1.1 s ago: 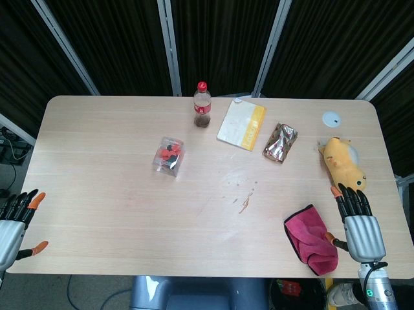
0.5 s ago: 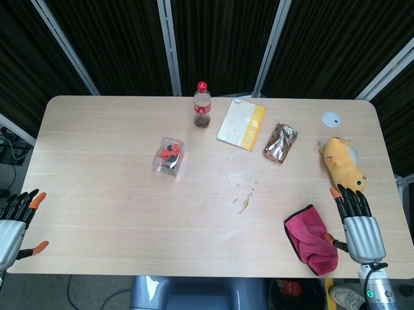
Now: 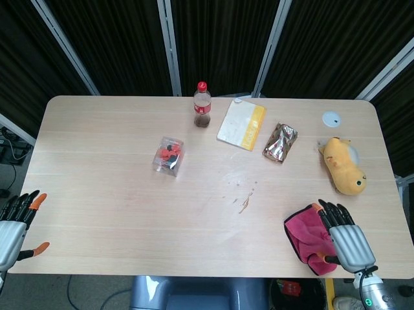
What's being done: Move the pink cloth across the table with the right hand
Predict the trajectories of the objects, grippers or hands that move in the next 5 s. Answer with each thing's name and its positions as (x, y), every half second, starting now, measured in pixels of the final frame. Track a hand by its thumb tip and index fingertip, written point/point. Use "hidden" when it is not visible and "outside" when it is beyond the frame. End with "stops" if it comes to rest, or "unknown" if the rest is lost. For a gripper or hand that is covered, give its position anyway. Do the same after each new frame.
pink cloth: (311, 239) (311, 239) (311, 239) (310, 239) (299, 232) (276, 218) (252, 204) (239, 199) (254, 196) (278, 192) (290, 186)
left robot hand: (49, 243)/(46, 194) (49, 243)/(46, 195) (49, 243)/(46, 194) (49, 243)/(46, 194) (50, 243)/(45, 193) (50, 242)/(44, 193) (49, 242)/(43, 193) (47, 242)/(40, 192) stops
right robot hand: (318, 254)/(313, 204) (317, 262)/(306, 217) (318, 261)/(306, 225) (318, 258)/(310, 232) (303, 246)/(298, 231) (277, 229)/(273, 215) (251, 214)/(247, 201) (237, 209)/(234, 197) (258, 206)/(256, 194) (289, 199)/(288, 187) (299, 193)/(298, 181)

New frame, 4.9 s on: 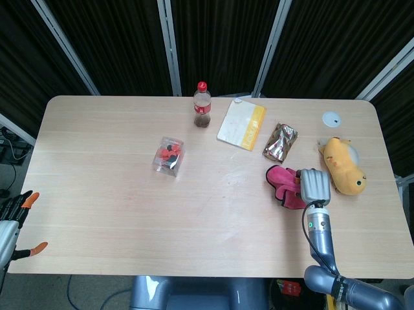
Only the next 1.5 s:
pink cloth: (289, 187) (293, 184) (293, 193) (292, 196)
right robot hand: (298, 194)/(297, 181) (303, 191)/(303, 177) (307, 195)/(308, 157) (316, 212)/(317, 168)

